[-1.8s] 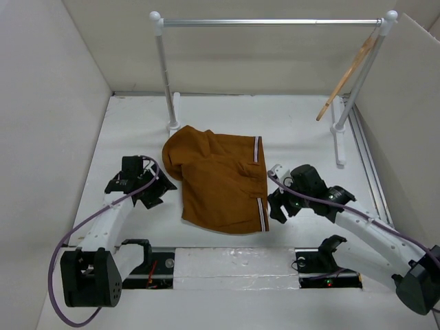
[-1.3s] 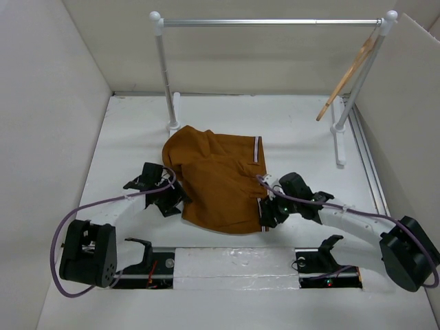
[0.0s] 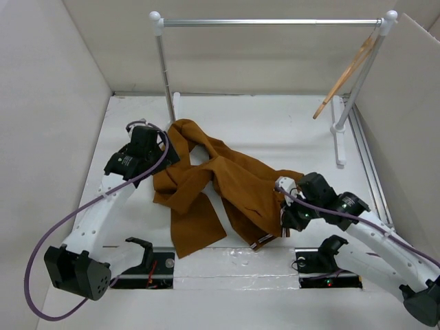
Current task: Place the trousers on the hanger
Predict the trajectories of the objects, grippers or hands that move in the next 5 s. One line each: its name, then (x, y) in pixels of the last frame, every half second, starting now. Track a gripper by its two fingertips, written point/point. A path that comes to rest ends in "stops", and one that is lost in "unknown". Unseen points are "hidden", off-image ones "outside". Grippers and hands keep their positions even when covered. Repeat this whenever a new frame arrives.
brown trousers: (217, 188) (216, 188) (217, 187) (217, 168) (210, 163) (197, 178) (197, 178) (197, 178) (229, 176) stops
robot's left gripper: (153, 170)/(177, 158) (160, 191)/(177, 171) (168, 206)/(176, 181) (167, 165)/(168, 164) (118, 97)/(119, 95) (113, 159)/(122, 144) (173, 168)/(189, 162) (220, 210)/(237, 214) (274, 220)/(289, 228) (165, 139)/(181, 128) (129, 169)/(141, 150)
robot's right gripper: (283, 225)/(283, 225) (284, 197)/(284, 197) (289, 188)/(289, 188) (288, 173)/(288, 173) (282, 154)/(282, 154) (278, 209)/(290, 199) (271, 181)/(287, 181) (274, 178)/(274, 178) (315, 151)/(326, 155) (257, 189)/(262, 186) (205, 214)/(212, 196)

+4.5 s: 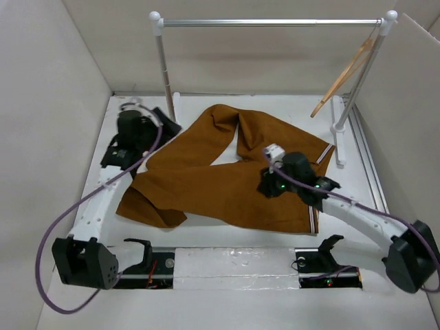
brown trousers: (230, 176) (230, 176) (230, 176) (228, 174) (222, 171) (218, 171) (215, 171) (215, 171) (216, 172) (220, 178) (219, 181)
robot's left gripper: (165, 139)/(181, 128) (129, 169)/(141, 150) (148, 172)/(156, 156) (146, 157)/(147, 155) (115, 117)/(117, 115) (107, 130)/(115, 121) (157, 120)/(173, 112) (222, 184)/(241, 186) (232, 207)/(236, 207) (230, 228)/(239, 230) (189, 150)/(199, 142)
robot's right gripper: (257, 189)/(262, 186) (205, 214)/(211, 196) (204, 208)/(207, 200) (230, 226)/(230, 226) (234, 230)/(240, 214) (246, 220)/(255, 205) (274, 197)/(284, 192) (302, 189)/(321, 192) (305, 197)/(305, 197) (317, 192)/(326, 194) (305, 175)/(305, 175)

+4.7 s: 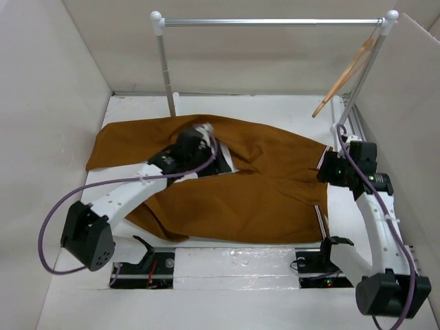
brown trousers: (219, 181) (219, 181) (219, 181) (219, 183) (219, 187) (218, 188) (221, 188) (232, 188) (239, 188) stops
robot's left gripper: (219, 173)/(231, 171) (184, 161)/(195, 148) (188, 148)/(191, 141) (179, 150)/(180, 149) (173, 164)/(175, 163) (173, 168)/(174, 167) (176, 167)/(178, 166) (185, 169)/(187, 168) (171, 157)/(188, 150) (139, 138)/(153, 126) (117, 110)/(131, 96)
robot's right gripper: (317, 176)/(330, 178) (282, 185)/(291, 181) (279, 195)/(290, 190) (290, 192)/(305, 188) (321, 165)/(336, 170) (319, 168)/(322, 170) (328, 169)/(328, 169) (357, 166)/(357, 166) (329, 139)/(329, 139) (199, 204)/(204, 189) (161, 209)/(162, 192)

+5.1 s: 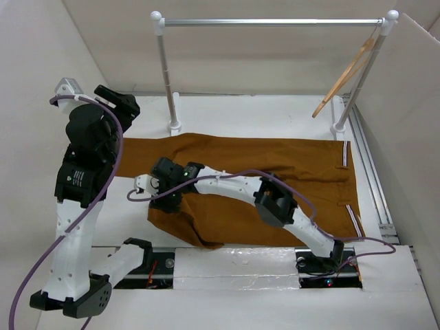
brown trousers: (239, 188) (244, 185) (246, 183) (246, 183) (246, 183) (246, 183) (241, 183) (230, 189) (229, 189) (224, 190) (223, 190)
robot's left gripper: (117, 110)/(132, 96) (134, 117)/(150, 105) (166, 179)/(179, 172) (198, 183)/(212, 179) (183, 205)/(193, 195) (188, 201)/(190, 200) (102, 165)/(103, 163) (74, 169)/(75, 167) (72, 164)/(73, 162) (72, 160)/(77, 147) (107, 164)/(114, 154)
robot's right gripper: (167, 212)/(167, 199) (201, 150)/(201, 150) (236, 169)/(245, 163) (250, 156)/(263, 146) (270, 178)/(274, 175) (269, 187)/(273, 182) (266, 191)/(270, 186) (268, 203)/(273, 195) (287, 185)/(287, 185) (223, 193)/(225, 187) (171, 194)/(173, 187)

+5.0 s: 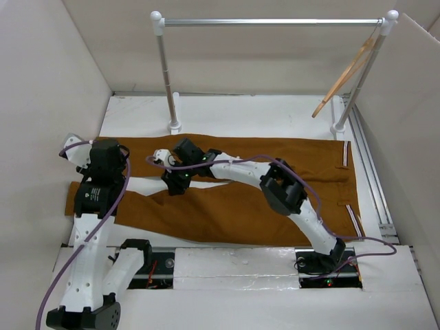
brown trousers: (223, 190) (223, 190) (222, 184) (225, 180) (225, 180) (225, 180) (225, 180) (228, 179) (233, 180) stops
robot's left gripper: (107, 164)/(115, 154) (116, 172)/(124, 162) (118, 188)/(134, 170) (123, 183)/(128, 176) (97, 200)/(99, 192) (96, 219)/(97, 206) (100, 212)/(100, 207) (91, 186)/(91, 184) (100, 161)/(102, 159) (141, 157)/(142, 155) (130, 153)/(132, 152)
robot's right gripper: (171, 194)/(173, 187) (175, 191)/(175, 191) (176, 153)/(176, 153) (200, 169)/(201, 167) (249, 209)/(250, 207) (258, 211)/(261, 203) (256, 213)/(259, 206) (266, 200)/(272, 194) (293, 193)/(301, 193) (341, 191)/(355, 198) (345, 196)/(345, 196)

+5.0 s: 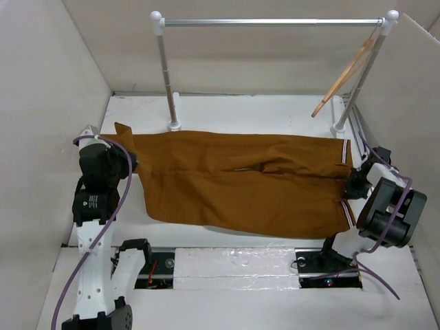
brown trousers: (234, 181) (235, 180) (236, 180) (236, 180) (234, 180) (239, 175) (234, 161) (227, 146) (227, 150) stops
wooden hanger: (346, 74) (346, 74) (346, 74) (346, 74) (346, 74) (346, 74) (346, 73) (346, 73) (341, 64) stops
robot's left gripper: (133, 155)/(135, 154) (127, 156)/(128, 154) (131, 152)/(132, 151) (127, 154)/(129, 152) (126, 158)/(128, 156) (116, 154)/(117, 152) (102, 146)/(104, 144) (92, 126)/(93, 125) (96, 129)/(107, 119) (131, 163)/(141, 153) (137, 164)/(146, 156)
robot's right gripper: (345, 197)/(345, 197) (359, 177)/(373, 182) (357, 212)/(365, 222) (354, 218)/(359, 225) (352, 216)/(352, 216) (375, 177)/(375, 177) (355, 139)/(355, 139) (347, 122)/(347, 122) (338, 126)/(348, 132) (324, 150)/(336, 156) (312, 160)/(321, 168)

